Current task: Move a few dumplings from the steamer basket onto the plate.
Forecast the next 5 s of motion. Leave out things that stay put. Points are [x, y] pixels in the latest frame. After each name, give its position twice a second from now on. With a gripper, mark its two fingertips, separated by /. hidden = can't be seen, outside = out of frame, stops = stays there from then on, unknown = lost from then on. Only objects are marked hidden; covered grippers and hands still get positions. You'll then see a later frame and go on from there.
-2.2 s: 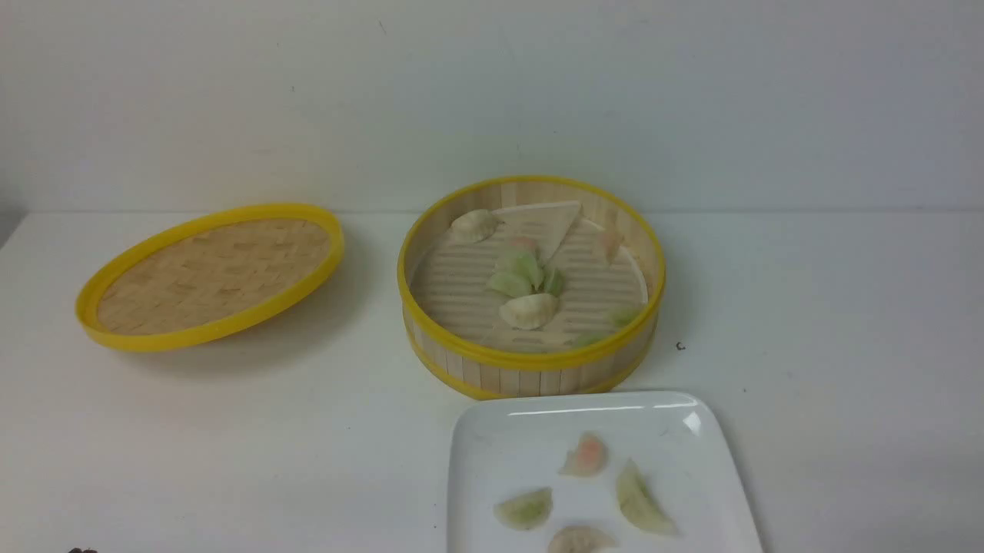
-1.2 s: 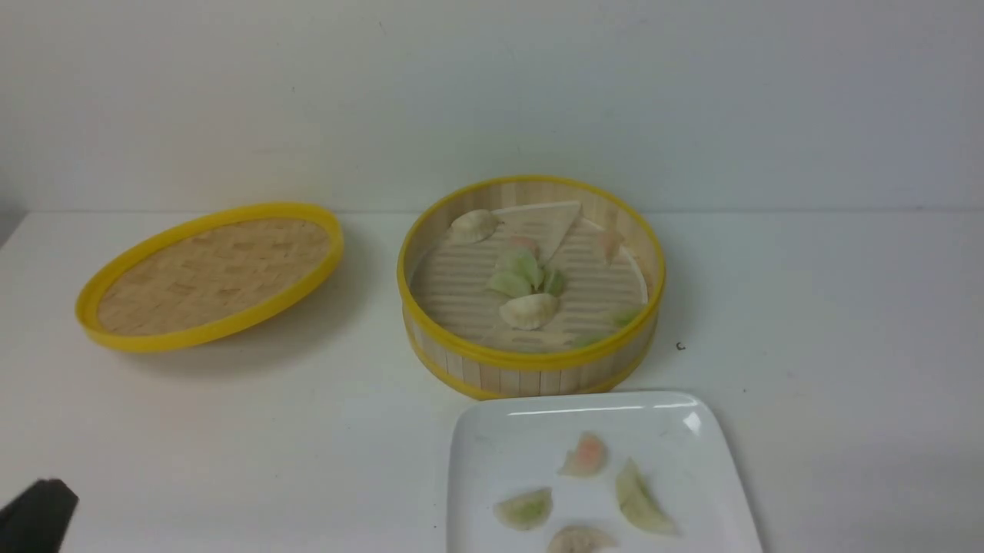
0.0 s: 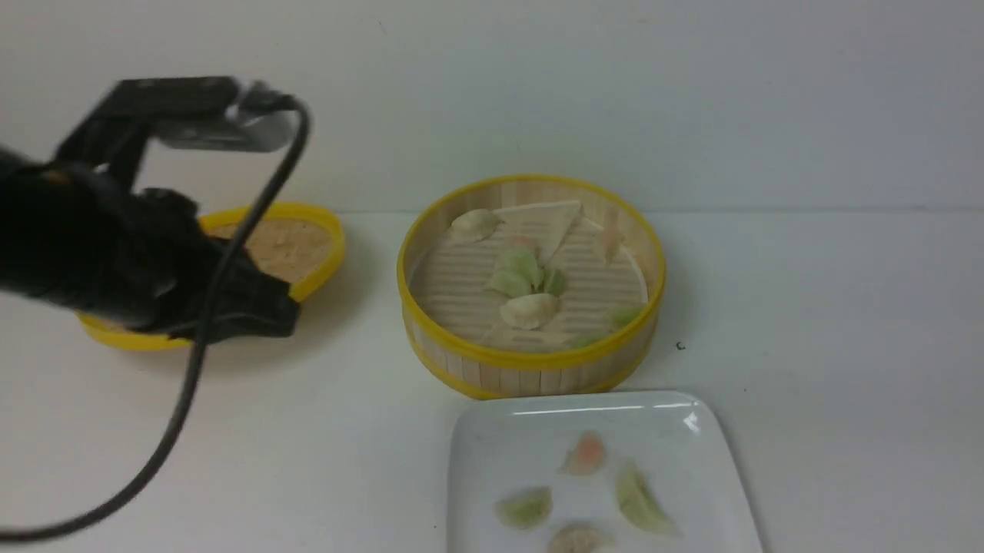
white dumpling: [529, 310] [529, 310] [529, 310] [529, 299] [507, 276] [470, 394] [508, 477] stops
robot's left gripper: [285, 315]/[285, 315] [483, 303]/[483, 303] [531, 289]/[545, 304] [523, 305]/[539, 322] [527, 191]/[548, 204] [440, 417]/[460, 432] [492, 432]/[524, 465] [328, 295]/[328, 295] [217, 528]/[217, 528] outside outside
robot's right gripper: outside outside outside outside outside outside outside [834, 348]/[834, 348] [616, 244]/[636, 237] [552, 253]/[600, 243] [541, 262]/[577, 256]

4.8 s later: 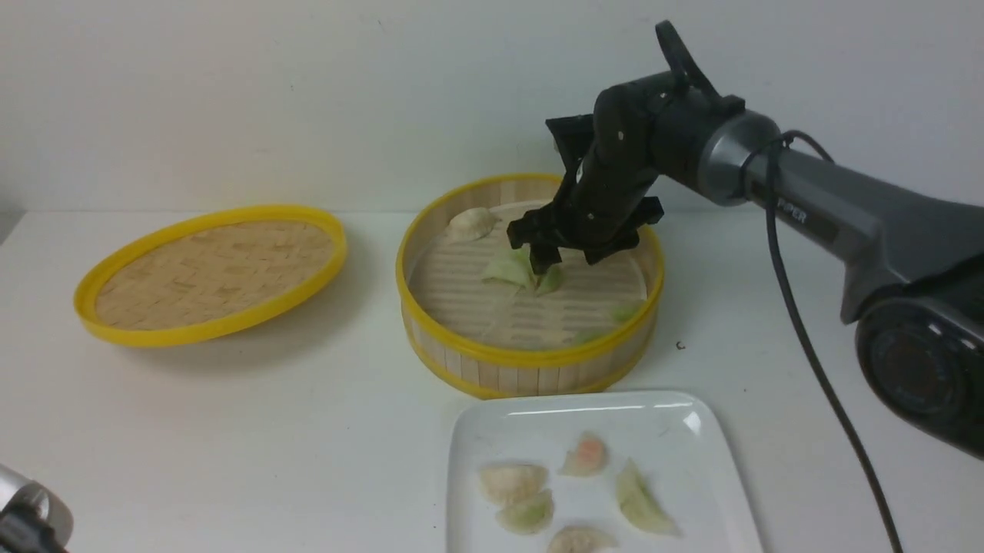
green dumpling: [549, 280] [563, 281] [568, 229] [576, 278] [590, 420] [601, 533] stops
green dumpling: [587, 341] [585, 337] [584, 335] [584, 335] [584, 335] [584, 335] hidden [595, 255] [610, 312] [596, 457] [583, 506]
robot's left gripper: outside outside outside outside [63, 548]/[63, 548] outside outside outside outside [57, 549]/[57, 549] [66, 525]/[66, 525]
robot's right gripper: [542, 265]/[587, 257] [553, 268]/[556, 268] [576, 196]/[578, 195] [581, 373]/[583, 373] [548, 363]/[588, 343] [546, 270]/[584, 246] [577, 344]/[612, 318] [572, 285]/[594, 269] [567, 260]/[595, 248] [571, 459]/[599, 444] [623, 308]/[636, 301]

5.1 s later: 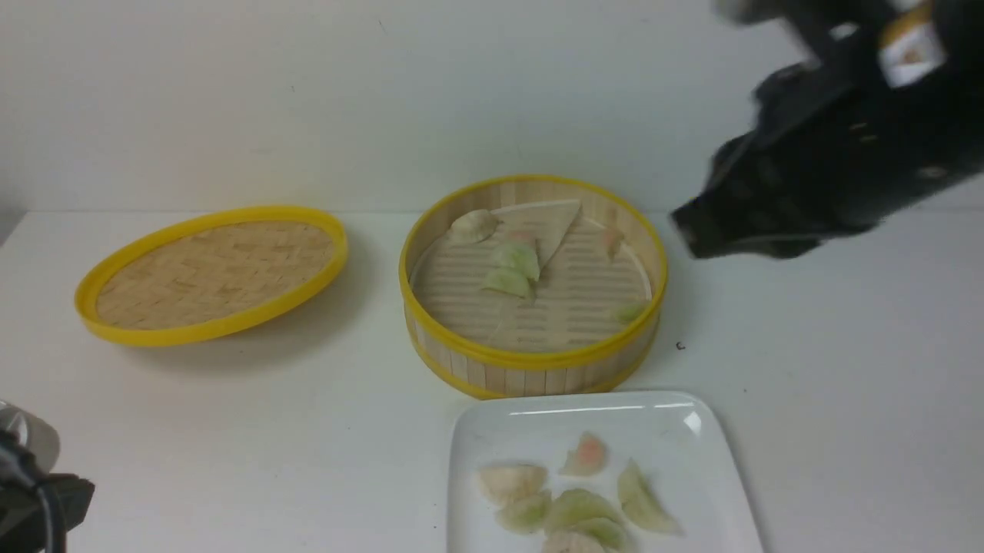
robot's left gripper: [73, 503]/[73, 503] [134, 382]/[134, 382] [145, 378]/[145, 378] [135, 407]/[135, 407] [124, 379]/[124, 379] [56, 528]/[56, 528] outside stops
robot's right gripper: [692, 244]/[696, 243] outside outside outside outside outside outside outside outside outside outside

